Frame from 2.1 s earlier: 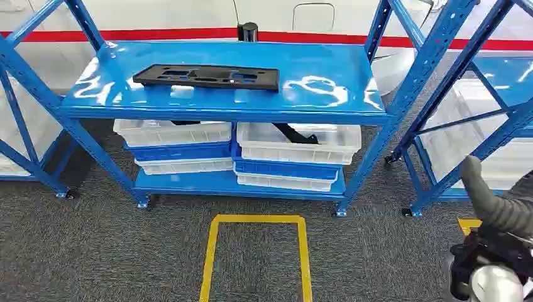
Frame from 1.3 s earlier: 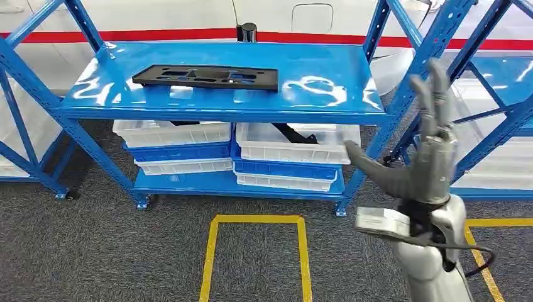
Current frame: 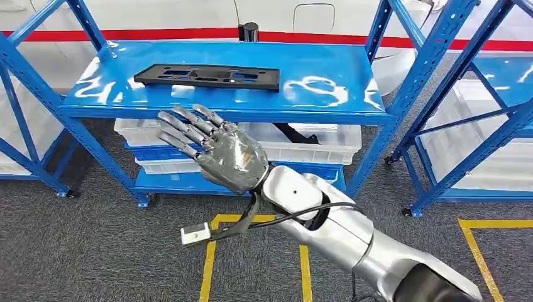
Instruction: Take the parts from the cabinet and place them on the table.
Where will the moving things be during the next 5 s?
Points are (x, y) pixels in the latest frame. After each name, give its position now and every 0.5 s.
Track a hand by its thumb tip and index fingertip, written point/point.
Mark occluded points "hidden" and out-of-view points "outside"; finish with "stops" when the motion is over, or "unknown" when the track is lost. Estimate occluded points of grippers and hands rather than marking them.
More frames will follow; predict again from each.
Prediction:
black license plate holder: (207, 77) (207, 77) (207, 77) (207, 77) (206, 78) (203, 79) (211, 86) (216, 102) (222, 121) (238, 131) (236, 133)
right robot hand: (202, 172)/(158, 134) (200, 177)/(154, 138) (206, 166)/(168, 122) (213, 154)/(185, 107) (215, 151)/(189, 103) (216, 152)/(190, 102) (215, 154)/(190, 106) (212, 157)/(186, 110) (209, 162)/(181, 115) (214, 169)/(185, 124) (225, 172)/(200, 129)

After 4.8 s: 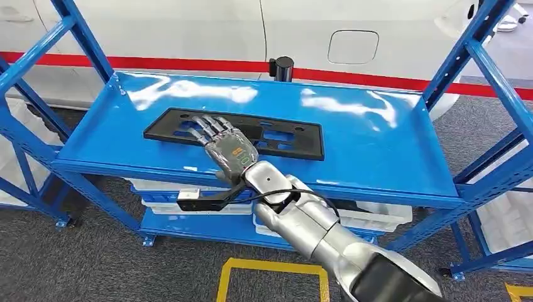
black license plate holder: (236, 133) (236, 133) (236, 133) (236, 133) (237, 132) (238, 131) (240, 128) (232, 98) (220, 44) (227, 18) (321, 21)
right robot hand: (218, 174)/(190, 130) (234, 171)/(215, 127) (247, 164)/(233, 122) (256, 156)/(247, 116) (259, 150)/(251, 119) (261, 145)/(252, 125) (261, 143)/(252, 123) (256, 121)/(252, 99) (249, 81)/(254, 54) (253, 55)/(259, 32) (300, 122)/(326, 93)

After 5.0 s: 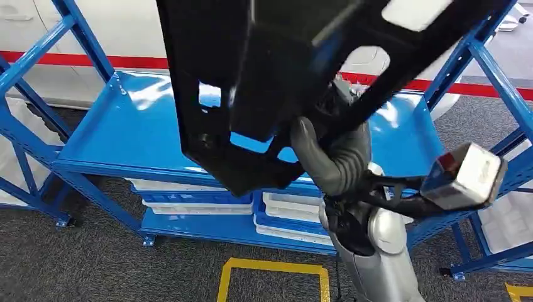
black license plate holder: (321, 21) (408, 29) (403, 34) (362, 38) (267, 40) (230, 47) (226, 48) (220, 51) (216, 56) (204, 62) (200, 66)
right robot hand: (300, 122)/(326, 93) (351, 164)/(373, 150) (352, 172)/(377, 156) (337, 174)/(360, 155) (300, 169)/(311, 143) (280, 168)/(285, 142) (275, 167)/(281, 145) (271, 168)/(276, 145) (267, 169)/(271, 144) (264, 175)/(267, 149) (263, 180)/(264, 152)

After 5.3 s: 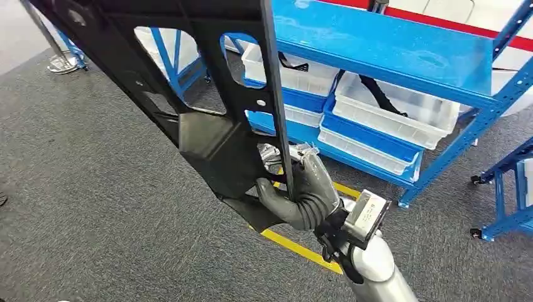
black license plate holder: (198, 68) (185, 80) (194, 94) (204, 108) (180, 120) (185, 121) (209, 115) (233, 108) (227, 111) (208, 114) (195, 112)
right robot hand: (261, 182)/(261, 154) (255, 189)/(257, 162) (259, 206)/(262, 171) (262, 224)/(268, 181) (252, 231)/(253, 189) (256, 232)/(256, 194) (268, 229)/(272, 197) (281, 227)/(287, 200) (276, 227)/(286, 188) (267, 226)/(274, 192) (261, 224)/(264, 196)

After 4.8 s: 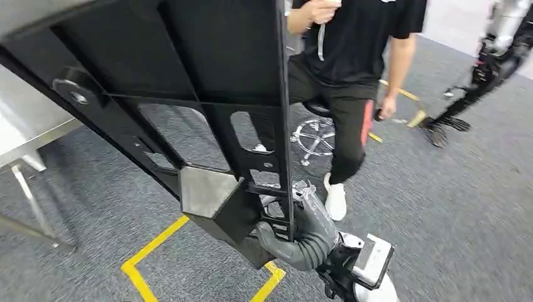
black license plate holder: (196, 115) (193, 108) (197, 108) (197, 102) (194, 104) (197, 100) (199, 99) (201, 99) (207, 93) (210, 90) (211, 91)
right robot hand: (261, 226)/(266, 197) (260, 221)/(262, 194) (261, 221)/(264, 194) (259, 220)/(262, 192) (258, 219)/(262, 193) (261, 215)/(265, 190) (262, 215)/(267, 190) (264, 215)/(268, 190) (265, 211)/(270, 186) stops
human hand on the left: (331, 0)/(340, 5) (380, 0)/(390, 10) (478, 20)/(481, 38) (502, 17)/(503, 42) outside outside outside outside outside outside outside
human hand on the right: (381, 115)/(386, 119) (421, 128)/(426, 134) (481, 169)/(489, 174) (504, 183)/(511, 188) outside outside outside outside outside outside outside

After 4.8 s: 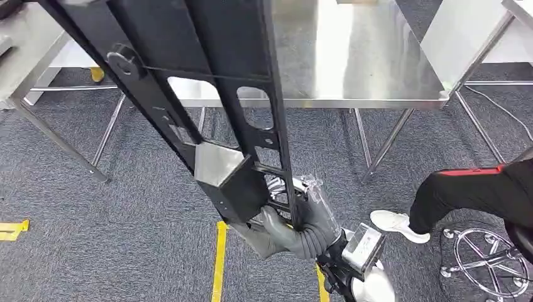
black license plate holder: (212, 90) (210, 91) (208, 93) (207, 94) (206, 95) (206, 96) (208, 95) (210, 94) (210, 96) (210, 99) (210, 102)

